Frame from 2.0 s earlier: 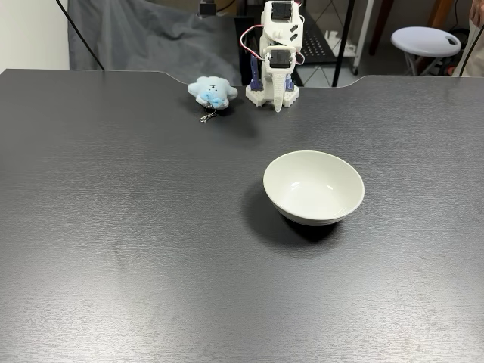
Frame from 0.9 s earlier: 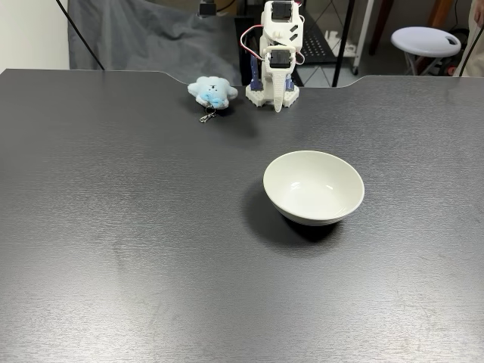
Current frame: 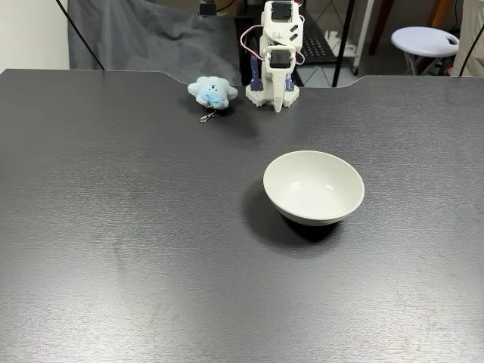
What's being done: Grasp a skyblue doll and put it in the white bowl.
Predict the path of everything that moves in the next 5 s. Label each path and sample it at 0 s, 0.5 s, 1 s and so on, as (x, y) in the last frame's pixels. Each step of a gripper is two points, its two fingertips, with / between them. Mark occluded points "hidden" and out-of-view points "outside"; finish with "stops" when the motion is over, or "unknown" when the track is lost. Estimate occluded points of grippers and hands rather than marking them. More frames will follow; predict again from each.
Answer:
gripper: (277, 113)/(277, 113) (277, 113)/(277, 113) (316, 109)/(316, 108) outside outside outside (192, 35)/(190, 35) (194, 40)/(192, 40) (202, 53)/(202, 54) (221, 81)/(221, 82) (204, 90)/(204, 91)

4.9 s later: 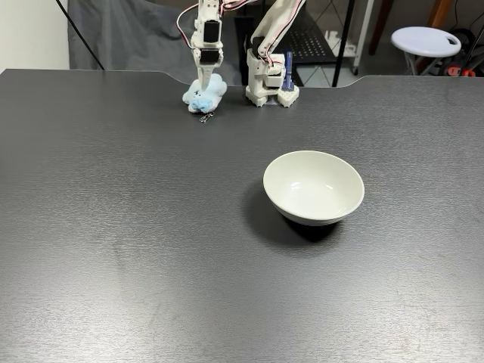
sky-blue plush doll keychain: (205, 94) (208, 93) (211, 93) (212, 93) (212, 93) (212, 93) (212, 93) (212, 93) (213, 93) (224, 92) (228, 92)
gripper: (204, 89)/(204, 90) (193, 85)/(193, 86) (183, 78)/(189, 94) (167, 78)/(172, 95) (163, 77)/(174, 96) (171, 85)/(182, 104) (189, 88)/(199, 105) (190, 87)/(200, 105) (188, 88)/(198, 105) (205, 101)/(215, 117) (211, 104)/(221, 121)

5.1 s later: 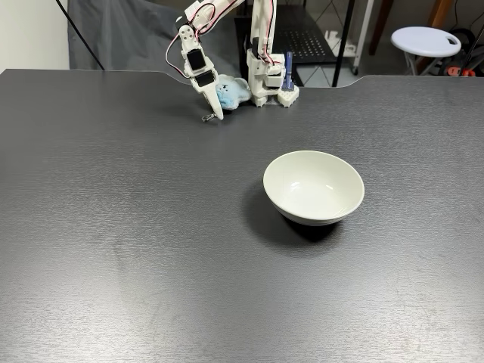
sky-blue plush doll keychain: (229, 92) (229, 92) (198, 93) (160, 95) (143, 82) (191, 74) (234, 135) (240, 152) stops
gripper: (212, 105)/(223, 122) (210, 108)/(218, 121) (207, 108)/(208, 108) (143, 92)/(143, 93) (136, 49)/(136, 50) (207, 37)/(207, 37) (287, 46)/(287, 46) (268, 58)/(268, 58) (225, 88)/(225, 88) (234, 104)/(242, 129) (252, 111)/(272, 140)

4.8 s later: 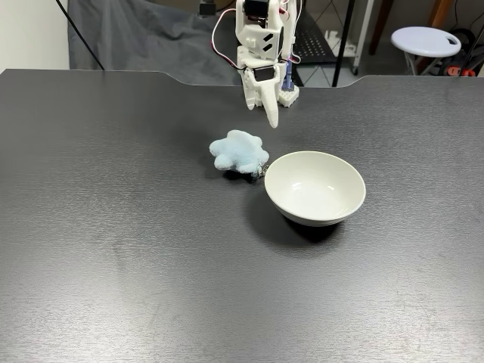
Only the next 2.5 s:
sky-blue plush doll keychain: (239, 152) (239, 152) (239, 152) (240, 154) (247, 154) (256, 153)
gripper: (251, 108)/(272, 134) (253, 118)/(273, 149) (237, 126)/(250, 155) (235, 130)/(249, 158) (220, 143)/(225, 171) (228, 150)/(234, 162)

